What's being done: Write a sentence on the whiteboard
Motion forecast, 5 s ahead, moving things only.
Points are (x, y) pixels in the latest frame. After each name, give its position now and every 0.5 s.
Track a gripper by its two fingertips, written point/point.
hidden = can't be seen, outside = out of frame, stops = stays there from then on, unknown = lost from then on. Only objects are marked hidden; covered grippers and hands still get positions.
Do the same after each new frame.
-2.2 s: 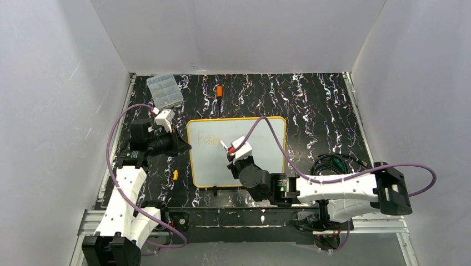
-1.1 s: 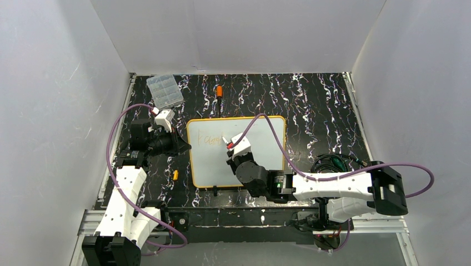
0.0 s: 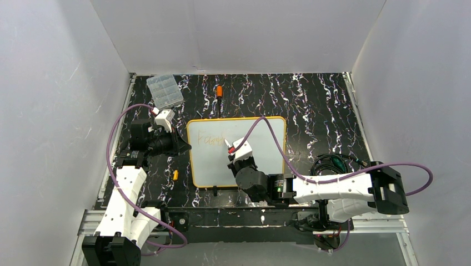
white marker pen: (230, 147) (231, 149) (232, 153) (231, 153) (230, 153) (228, 152) (229, 150) (230, 147) (231, 146) (235, 146) (243, 148)
robot's right gripper: (231, 153)/(234, 151) (233, 154)/(236, 153) (234, 159)/(237, 158) (233, 157)/(236, 156) (231, 158)/(233, 156) (231, 157)/(233, 156) (231, 153)/(234, 152) (232, 151)/(235, 150) (233, 151)/(235, 150) (234, 151)/(236, 149) (245, 151)/(247, 150)

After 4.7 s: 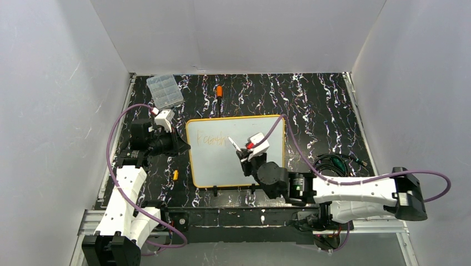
white marker pen: (236, 146) (247, 149) (248, 149) (245, 146) (244, 148) (243, 148) (245, 147) (246, 149) (242, 151) (243, 146) (248, 146)
robot's right gripper: (237, 150)/(240, 149) (250, 153)/(253, 152) (250, 156)/(252, 155) (247, 151)/(250, 149) (244, 152)/(246, 150) (246, 153)/(248, 152) (248, 151)/(251, 150) (250, 156)/(252, 154) (246, 160)/(249, 158) (243, 153)/(246, 151) (251, 152)/(253, 151)

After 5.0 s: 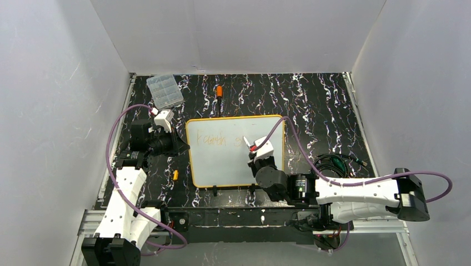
robot's right gripper: (251, 152)/(253, 151) (251, 154)/(253, 153) (253, 157)/(256, 156) (254, 154)/(257, 153) (254, 152)/(257, 150) (254, 152)/(257, 150) (254, 155)/(257, 154) (257, 157)/(259, 156) stops

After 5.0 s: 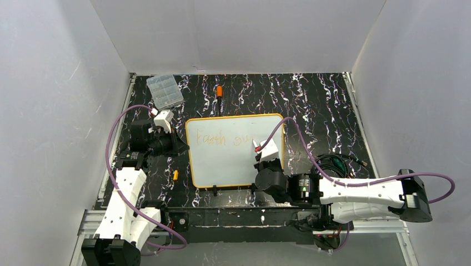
white marker pen: (257, 147) (258, 148) (256, 143) (257, 140) (257, 141) (262, 144) (264, 146) (262, 147) (261, 148) (262, 144) (263, 137)
robot's right gripper: (260, 156)/(263, 155) (260, 155)/(262, 154) (258, 151)/(261, 150) (259, 148)/(262, 147) (258, 149)/(260, 148) (265, 150)/(268, 149) (266, 152)/(269, 151) (263, 152)/(266, 151) (264, 156)/(267, 154) (266, 154)/(269, 152) (266, 144)/(269, 143)

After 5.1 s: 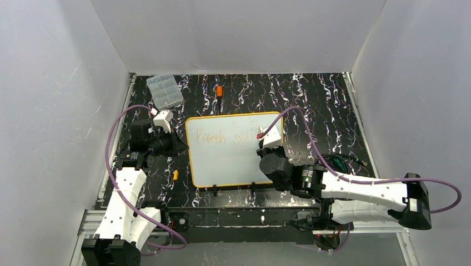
white marker pen: (263, 134) (261, 137) (263, 142) (265, 144) (266, 144) (267, 145) (267, 145) (266, 144) (266, 143) (267, 140) (265, 139)
robot's right gripper: (266, 143)/(269, 142) (263, 146)/(266, 145) (266, 151)/(269, 150) (268, 156)/(271, 155) (271, 155)/(274, 154) (271, 154)/(273, 153) (270, 154)/(273, 153) (269, 153)/(271, 152) (271, 154)/(273, 153) (272, 149)/(275, 148) (268, 150)/(271, 149)

